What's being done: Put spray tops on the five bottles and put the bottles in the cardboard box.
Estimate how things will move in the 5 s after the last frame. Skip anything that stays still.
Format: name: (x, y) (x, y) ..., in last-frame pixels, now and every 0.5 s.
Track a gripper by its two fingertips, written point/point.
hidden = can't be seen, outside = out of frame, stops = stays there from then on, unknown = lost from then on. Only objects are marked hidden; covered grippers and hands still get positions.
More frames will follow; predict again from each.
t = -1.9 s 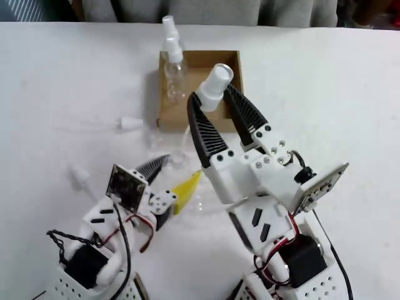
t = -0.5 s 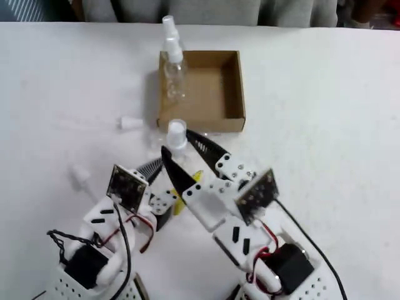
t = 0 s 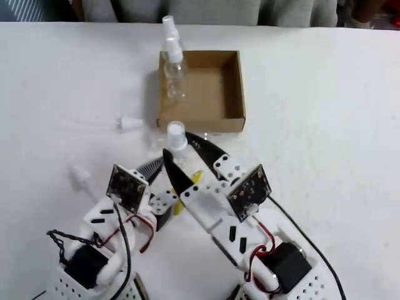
white spray top: (177, 137) (181, 144) (180, 144) (177, 144) (175, 144) (172, 142) (162, 129) (149, 103) (155, 72) (161, 58) (164, 59)
clear plastic bottle: (178, 173) (178, 173) (178, 173) (177, 173) (176, 173) (173, 171) (168, 153) (165, 116) (163, 98) (164, 89) (167, 89)
left gripper: (169, 154)/(202, 170) (169, 154)/(202, 170) (169, 154)/(202, 170) (167, 154)/(201, 170) (166, 154)/(200, 170) (163, 151)/(198, 165) (152, 134)/(190, 144) (137, 102)/(182, 108) (146, 76)/(184, 81) (154, 68)/(186, 72) (156, 71)/(187, 74)
right gripper: (164, 149)/(186, 132) (169, 154)/(189, 134) (199, 133)/(209, 125) (199, 130)/(205, 127) (188, 136)/(193, 132) (202, 135)/(207, 132) (226, 135)/(230, 133) (236, 141)/(241, 140) (243, 149)/(248, 149) stops

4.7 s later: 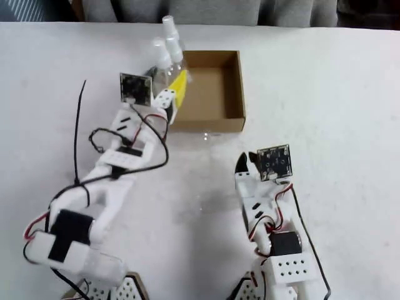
white spray top: (162, 54) (166, 62) (169, 69) (174, 73) (177, 74) stops
clear plastic bottle: (165, 85) (168, 92) (172, 97) (176, 101) stops
left gripper: (156, 66)/(186, 69) (157, 74)/(188, 77) (160, 81)/(190, 84) (165, 85)/(195, 88) (169, 86)/(198, 90) (167, 86)/(198, 92) (164, 88)/(204, 100) (162, 94)/(205, 107) (145, 115)/(168, 119) (98, 146)/(109, 148) (89, 163)/(98, 164)
right gripper: (244, 152)/(249, 152) (244, 152)/(249, 152) (244, 152)/(249, 152) (244, 153)/(249, 153) (244, 153)/(249, 153) (244, 153)/(249, 153) (244, 153)/(249, 153) (244, 151)/(249, 151) (244, 151)/(249, 151) (250, 148)/(256, 147) (232, 166)/(245, 157)

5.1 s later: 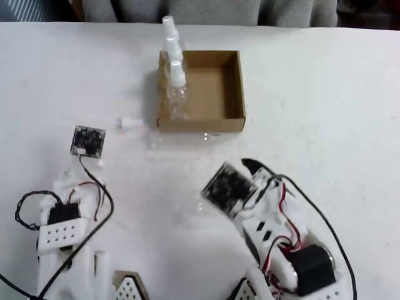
right gripper: (227, 171)/(242, 159) (207, 213)/(209, 189) (198, 225)/(195, 197) (198, 217)/(193, 189) (204, 214)/(200, 189) (205, 212)/(202, 191) (213, 195)/(219, 179) (292, 178)/(310, 176) (346, 178)/(366, 184) (361, 180)/(381, 188) (370, 177)/(388, 186)

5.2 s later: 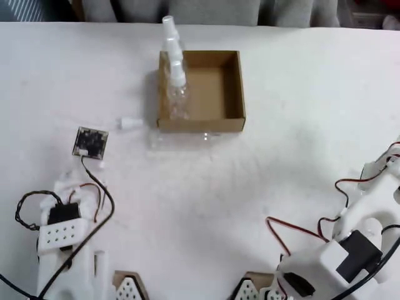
left gripper: (91, 166)/(99, 167) (91, 166)/(99, 167) (91, 166)/(99, 167) (91, 166)/(99, 167) (91, 166)/(99, 167) (91, 166)/(99, 167) (91, 166)/(99, 167) (91, 166)/(99, 167) (91, 166)/(99, 167) (89, 165)/(98, 167) (82, 158)/(90, 165)
right gripper: (373, 176)/(391, 186) (361, 175)/(380, 184) (354, 175)/(374, 183) (354, 175)/(376, 178) (350, 176)/(373, 175) (345, 178)/(369, 174) (345, 176)/(369, 172) (334, 181)/(358, 177) (323, 185)/(347, 182) (311, 188)/(335, 186) (294, 185)/(319, 186)

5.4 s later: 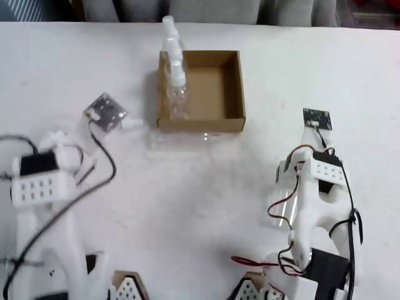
clear plastic bottle: (289, 202) (289, 202) (289, 202) (289, 202) (288, 202) (288, 202) (288, 202) (288, 202) (288, 204) (287, 205) (271, 157)
white spray top: (129, 123) (129, 123) (129, 123) (129, 123) (129, 123) (129, 121) hidden hidden (154, 65) (164, 84) (149, 64)
left gripper: (76, 153)/(83, 163) (93, 137)/(99, 152) (109, 121)/(114, 141) (124, 109)/(128, 133) (128, 114)/(131, 135) (124, 117)/(126, 129) (119, 91)/(126, 100) (120, 72)/(132, 79) (146, 84)/(162, 96) (155, 88)/(176, 92) (138, 59)/(165, 61)
right gripper: (281, 182)/(306, 186) (281, 182)/(306, 186) (281, 181)/(306, 186) (281, 181)/(306, 186) (279, 182)/(304, 186) (279, 182)/(304, 186) (279, 182)/(304, 186) (279, 182)/(304, 186) (279, 184)/(304, 187) (275, 182)/(301, 185) (257, 151)/(286, 149)

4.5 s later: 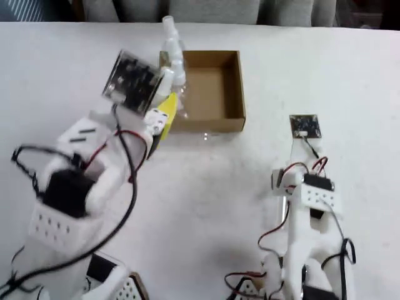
clear plastic bottle: (287, 205) (271, 157) (236, 159) (202, 160) stops
white spray top: (164, 84) (149, 64) (156, 79) (162, 93) (181, 97) (182, 99) (186, 106) (158, 85) (165, 91) (171, 98) (178, 106)
left gripper: (155, 88)/(176, 92) (138, 59)/(165, 61) (141, 75)/(175, 78) (144, 92)/(184, 94) (171, 94)/(201, 99) (173, 98)/(202, 103) (176, 105)/(204, 110) (144, 83)/(177, 82) (153, 91)/(183, 90) (161, 99)/(189, 98) (170, 109)/(195, 109)
right gripper: (275, 182)/(301, 185) (257, 151)/(286, 149) (220, 154)/(246, 146) (183, 158)/(206, 142) stops

